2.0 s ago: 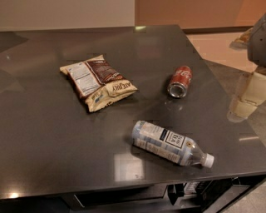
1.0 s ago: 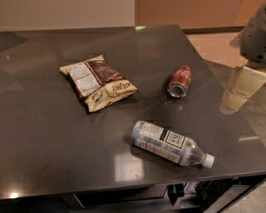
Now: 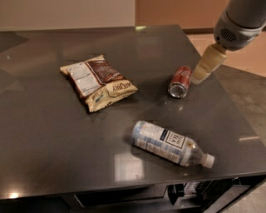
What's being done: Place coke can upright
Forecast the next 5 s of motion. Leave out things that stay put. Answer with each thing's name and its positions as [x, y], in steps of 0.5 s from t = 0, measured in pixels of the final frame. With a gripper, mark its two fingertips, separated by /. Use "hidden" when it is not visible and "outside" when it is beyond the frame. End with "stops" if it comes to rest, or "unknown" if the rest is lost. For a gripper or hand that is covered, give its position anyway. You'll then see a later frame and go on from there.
red coke can: [180, 82] [180, 82] [180, 82] [180, 82] [180, 82] [180, 82] [180, 82] [180, 82] [181, 82] [183, 79] [185, 73]
robot gripper: [194, 82]/[231, 47] [187, 79]/[230, 50] [180, 76]/[230, 53] [173, 72]/[227, 56] [165, 68]/[220, 61] [161, 67]/[216, 68] [160, 70]/[215, 78] [162, 74]/[208, 82] [170, 80]/[194, 85] [170, 78]/[194, 82] [171, 72]/[195, 74]

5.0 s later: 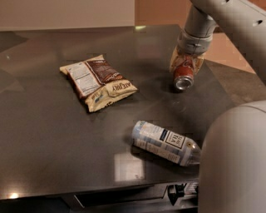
red coke can: [185, 73] [185, 66] [182, 59] [180, 57] [179, 56] [178, 55] [178, 56] [179, 56] [179, 60] [177, 62] [176, 64]
robot gripper: [171, 72]/[195, 74] [172, 64]/[196, 64] [169, 60]/[192, 55] [168, 59]/[187, 53] [166, 59]/[182, 50] [166, 59]/[178, 48] [166, 59]/[175, 48] [167, 60]/[175, 48] [169, 63]/[174, 52] [168, 65]/[173, 54] [167, 67]/[172, 55]

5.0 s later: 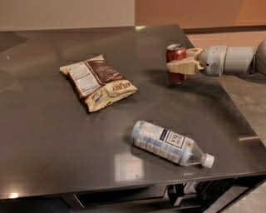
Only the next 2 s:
red coke can: [176, 64] [174, 66] [172, 69] stops
robot gripper: [167, 67]/[172, 55] [165, 69]/[170, 57] [164, 71]/[168, 59] [162, 73]/[168, 59] [159, 77]/[169, 55]

